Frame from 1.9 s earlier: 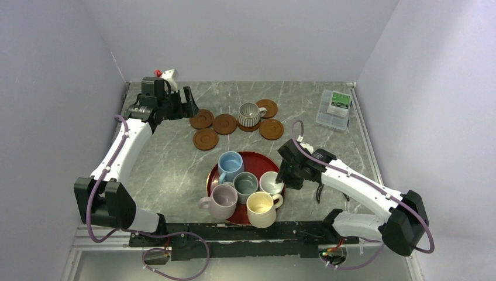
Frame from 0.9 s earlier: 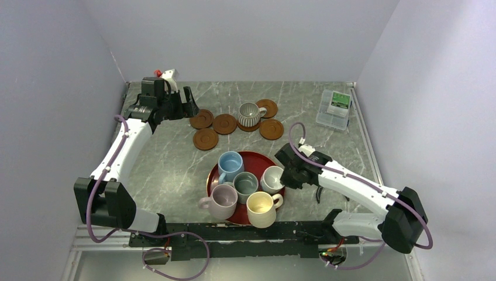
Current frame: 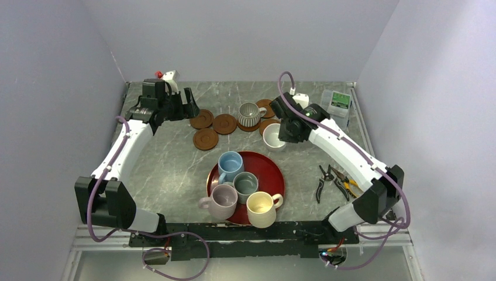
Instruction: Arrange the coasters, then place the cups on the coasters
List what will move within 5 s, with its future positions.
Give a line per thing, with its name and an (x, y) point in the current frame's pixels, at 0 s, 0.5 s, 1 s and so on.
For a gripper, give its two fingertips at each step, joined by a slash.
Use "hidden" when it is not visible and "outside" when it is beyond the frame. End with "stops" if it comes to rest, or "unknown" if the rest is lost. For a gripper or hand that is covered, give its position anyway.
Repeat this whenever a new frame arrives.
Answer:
white cup: (274, 137) (276, 117) (274, 94) (270, 91) (268, 95) (268, 97) stops
robot's right gripper: (286, 139)/(288, 139) (288, 114)/(290, 115) (285, 95)/(286, 96) (279, 93)/(280, 94) (277, 98)/(279, 99) (277, 100)/(279, 101) (278, 102)/(279, 103) (278, 103)/(279, 104) (275, 101)/(279, 102) (273, 99)/(279, 101) (275, 84)/(282, 87)

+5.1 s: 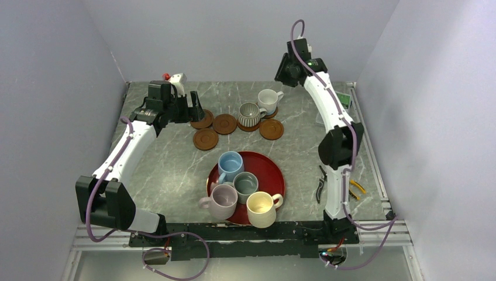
pale yellow mug: (262, 210) (262, 210) (262, 210) (262, 210) (262, 209) (265, 205) (273, 196) (280, 178) (277, 175) (272, 175) (271, 175)
robot's right gripper: (276, 80)/(284, 83) (281, 130)/(292, 133) (266, 185)/(278, 188) (267, 196)/(280, 200) (270, 201)/(277, 204) (277, 204)/(278, 204) (288, 192)/(290, 193) (293, 171)/(295, 171) (284, 168)/(286, 167) (275, 167)/(285, 161) (280, 167)/(294, 165)

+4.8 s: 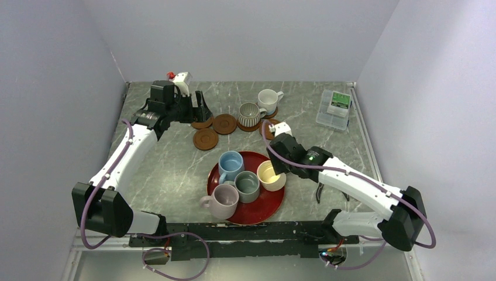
pale yellow mug: (271, 175) (271, 175) (271, 175) (277, 161) (279, 137) (275, 126) (273, 122) stops
robot's right gripper: (277, 165)/(290, 159) (279, 171)/(292, 171) (281, 172)/(285, 172) (286, 167)/(288, 167) (298, 138)/(299, 138) (285, 123)/(286, 123) (287, 121)/(288, 120) (284, 118)/(285, 118) stops

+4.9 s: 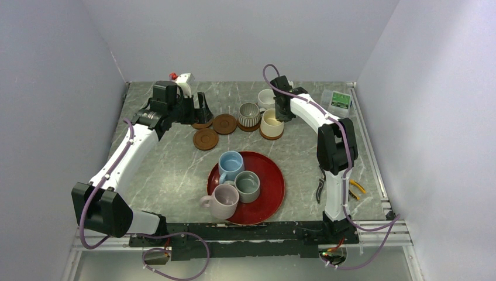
robot's left gripper: (194, 116)/(213, 116) (194, 116)/(213, 116) (198, 117)/(216, 117) (205, 137)/(221, 137) (212, 158)/(226, 154) (215, 161)/(224, 159) (221, 158)/(221, 158) (227, 154)/(227, 154) (225, 154)/(233, 160) (219, 165)/(231, 166) (224, 165)/(227, 165)
robot's right gripper: (283, 121)/(284, 121) (277, 117)/(287, 117) (281, 107)/(294, 107) (281, 137)/(294, 136) (278, 143)/(291, 141) (279, 145)/(291, 144) (280, 146)/(293, 144) (282, 147)/(295, 145) (284, 146)/(297, 145) stops

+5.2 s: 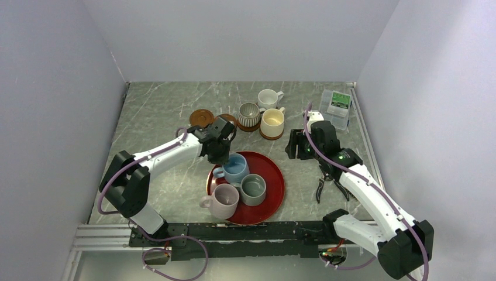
light blue mug: (235, 169) (233, 155) (222, 130) (223, 123) (222, 118) stops
robot's left gripper: (225, 164)/(225, 164) (224, 150)/(225, 150) (213, 123)/(214, 123) (215, 118)/(215, 118) (215, 111)/(215, 111) (215, 112)/(215, 112) (215, 112)/(215, 112) (215, 113)/(215, 113) (214, 111)/(217, 112) (210, 106)/(222, 109) (196, 111)/(212, 115)
robot's right gripper: (286, 149)/(301, 147) (292, 145)/(308, 143) (292, 145)/(309, 144) (290, 147)/(307, 146) (288, 149)/(304, 147) (287, 149)/(303, 148) (287, 149)/(303, 148) (287, 149)/(303, 148) (287, 150)/(304, 148) (287, 150)/(304, 148) (275, 159)/(290, 157)

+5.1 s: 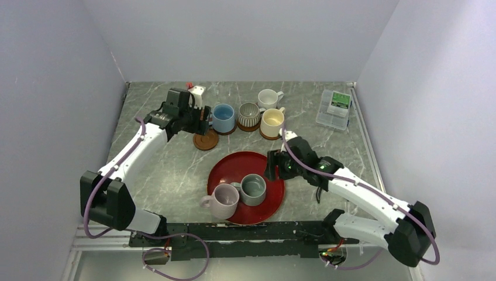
grey-green mug: (252, 189) (252, 189) (253, 188) (252, 175) (246, 167) (246, 166) (246, 166) (246, 166) (245, 166) (242, 162) (219, 117)
robot's left gripper: (192, 124)/(208, 128) (199, 123)/(216, 129) (200, 123)/(216, 129) (201, 123)/(218, 129) (202, 124)/(218, 129) (216, 129)/(232, 134) (234, 146)/(246, 152) (237, 154)/(247, 160) (237, 157)/(240, 159) (236, 154)/(236, 154) (206, 106)/(207, 106)
robot's right gripper: (264, 173)/(280, 170) (262, 183)/(275, 180) (263, 177)/(267, 176) (264, 167)/(266, 167) (254, 156)/(259, 154) (255, 147)/(276, 142) (284, 146)/(306, 146) (288, 146)/(309, 147) stops

